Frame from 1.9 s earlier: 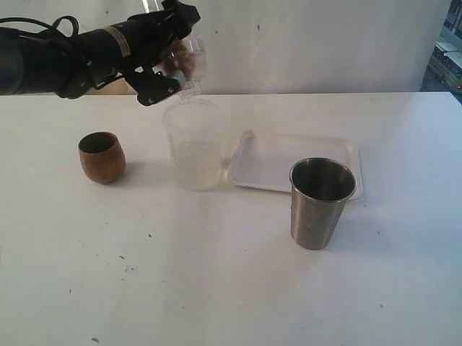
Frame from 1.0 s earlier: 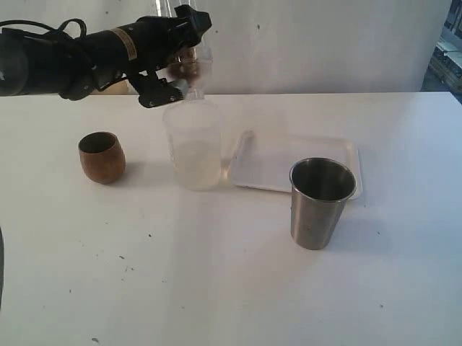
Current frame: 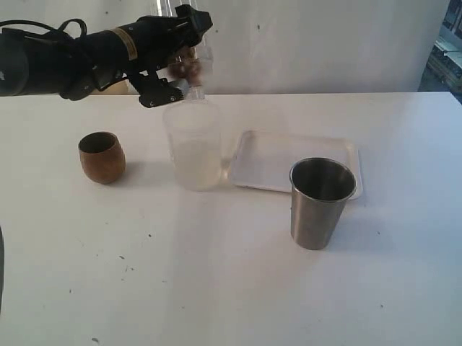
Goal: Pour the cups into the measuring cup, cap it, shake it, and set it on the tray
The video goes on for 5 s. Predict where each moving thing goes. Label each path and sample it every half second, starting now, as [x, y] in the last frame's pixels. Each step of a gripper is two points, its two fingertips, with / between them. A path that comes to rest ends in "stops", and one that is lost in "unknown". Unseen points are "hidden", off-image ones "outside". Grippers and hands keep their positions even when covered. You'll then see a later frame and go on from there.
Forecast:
clear plastic shaker with brown pieces: [186, 41] [186, 41] [186, 42] [184, 48] [149, 13] [216, 30] [253, 68] [291, 105] [293, 109] [291, 119] [291, 119]
robot's left gripper: [209, 19]/[173, 35] [209, 19]/[173, 35] [210, 21]/[174, 36] [205, 24]/[171, 47] outside outside [242, 53]/[285, 60] [279, 98]/[318, 114] [279, 92]/[323, 113] [284, 68]/[333, 90] [288, 4]/[297, 7]

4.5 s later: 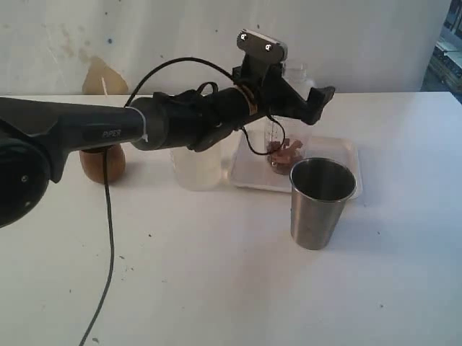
robot's left gripper: [284, 68]/[333, 90] [288, 4]/[297, 7] [246, 0]/[246, 0] outside outside stops

